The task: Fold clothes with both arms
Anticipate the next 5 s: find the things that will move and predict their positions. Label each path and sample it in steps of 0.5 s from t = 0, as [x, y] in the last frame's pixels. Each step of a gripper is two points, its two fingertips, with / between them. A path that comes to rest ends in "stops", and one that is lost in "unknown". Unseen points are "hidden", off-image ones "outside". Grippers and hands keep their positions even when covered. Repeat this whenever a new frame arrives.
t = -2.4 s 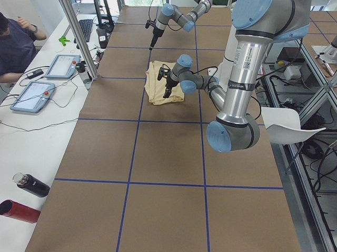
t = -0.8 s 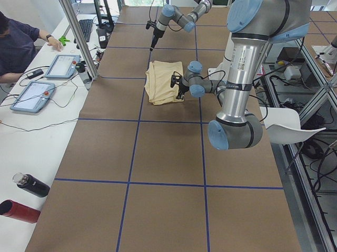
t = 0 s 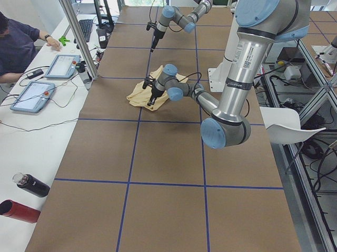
pale yellow garment: [156, 89] [149, 90] [141, 91] [140, 91] [140, 91] [140, 91] [140, 91] [140, 91] [140, 91] [140, 91] [144, 88]
robot's left gripper: [151, 105]/[151, 105] [124, 99]/[124, 99] [112, 92]/[113, 91] [109, 96]/[114, 89] [114, 100]/[120, 91] stops
robot's right gripper: [152, 52]/[154, 47] [152, 53]/[154, 47] [153, 53]/[155, 48] [152, 56]/[155, 51] [149, 67]/[154, 63] [152, 73]/[155, 70] [152, 76]/[154, 74] [153, 77]/[154, 75] [153, 78]/[154, 76] [154, 77]/[154, 77] [160, 71]/[160, 71]

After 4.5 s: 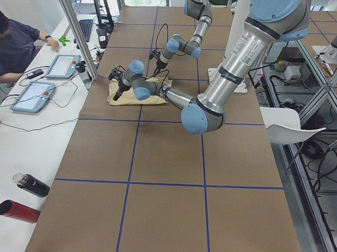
pale yellow garment: [140, 91] [145, 88] [150, 84] [155, 81] stops
robot's right gripper: [154, 77]/[154, 77] [161, 71]/[161, 71] [168, 67]/[168, 67] [170, 66]/[170, 65] [166, 68]/[168, 63] [169, 71]/[170, 63] [173, 73]/[173, 65] [177, 74]/[176, 67] [177, 72]/[175, 66] [175, 65]/[174, 61] [173, 61]/[172, 56]

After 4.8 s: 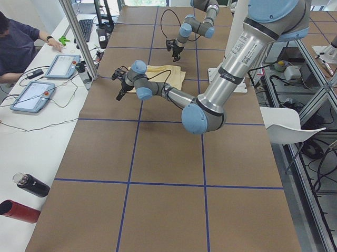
robot's left gripper: [118, 99]/[125, 91] [118, 100]/[125, 91] [119, 100]/[125, 91] [119, 100]/[125, 91] [119, 100]/[125, 91] [120, 99]/[126, 90] [126, 90]/[131, 80] [148, 85]/[152, 73] [168, 92]/[169, 80] [175, 95]/[175, 86] [178, 94]/[178, 88]
robot's right gripper: [175, 62]/[174, 58] [166, 60]/[165, 54] [153, 69]/[153, 61] [151, 70]/[152, 63] [153, 70]/[153, 62] [152, 62]/[152, 54] [153, 56]/[153, 49] [157, 51]/[157, 45] [158, 49]/[160, 44] stops

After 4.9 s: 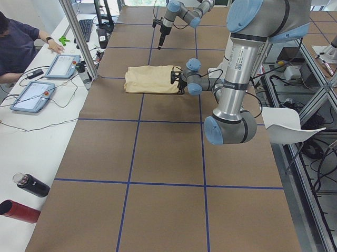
pale yellow garment: [155, 79] [155, 79] [155, 79] [155, 79] [155, 79] [155, 79] [155, 79] [155, 79] [157, 79] [162, 78] [167, 76]
robot's left gripper: [178, 94]/[178, 88] [179, 92]/[179, 89] [179, 91]/[179, 90] [179, 90]/[179, 90] [178, 90]/[178, 90] [178, 90]/[178, 90] [178, 90]/[178, 89] [178, 90]/[178, 89] [178, 89]/[178, 89] [179, 88]/[179, 87] [183, 77]/[183, 77]
robot's right gripper: [159, 50]/[160, 45] [160, 51]/[161, 45] [160, 52]/[162, 46] [168, 61]/[172, 56] [178, 69]/[182, 65] [178, 74]/[183, 70] [178, 75]/[182, 71] [179, 75]/[181, 72] [180, 74]/[180, 74] [179, 71]/[179, 71] [186, 66]/[186, 66]

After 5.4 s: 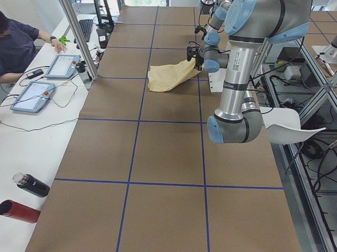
pale yellow garment: [171, 76] [172, 76] [169, 77] [166, 78] [164, 79] stops
robot's left gripper: [194, 69]/[194, 69] [196, 68]/[196, 68] [189, 72]/[189, 72] [171, 74]/[171, 74] [159, 79]/[159, 79] [154, 81]/[154, 80] [152, 82]/[153, 80] [149, 82]/[152, 73] stops
robot's right gripper: [196, 59]/[196, 59] [197, 57]/[197, 57] [185, 56]/[185, 56] [169, 57]/[169, 56] [158, 61]/[158, 61] [154, 64]/[154, 64] [152, 64]/[153, 63] [152, 65]/[156, 61] [160, 73]/[162, 68] [154, 71]/[154, 71] [141, 72]/[141, 72]

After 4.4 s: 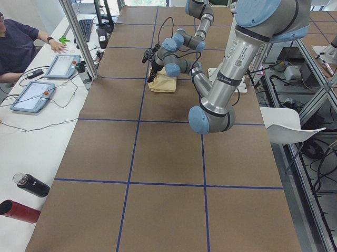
robot's left gripper: [149, 82]/[152, 73] [149, 82]/[153, 72] [149, 82]/[153, 72] [149, 82]/[152, 72] [150, 79]/[155, 70] [148, 84]/[154, 76] [132, 105]/[142, 97] [123, 149]/[135, 136] [127, 177]/[137, 160] [150, 187]/[157, 169] [150, 188]/[156, 169]
robot's right gripper: [157, 71]/[157, 71] [143, 73]/[143, 73] [139, 71]/[139, 70] [138, 67]/[141, 63] [151, 46]/[153, 40] [159, 23]/[159, 17] [166, 4]/outside [175, 1]/outside [175, 2]/outside [173, 4]/outside [176, 6]/[175, 1]

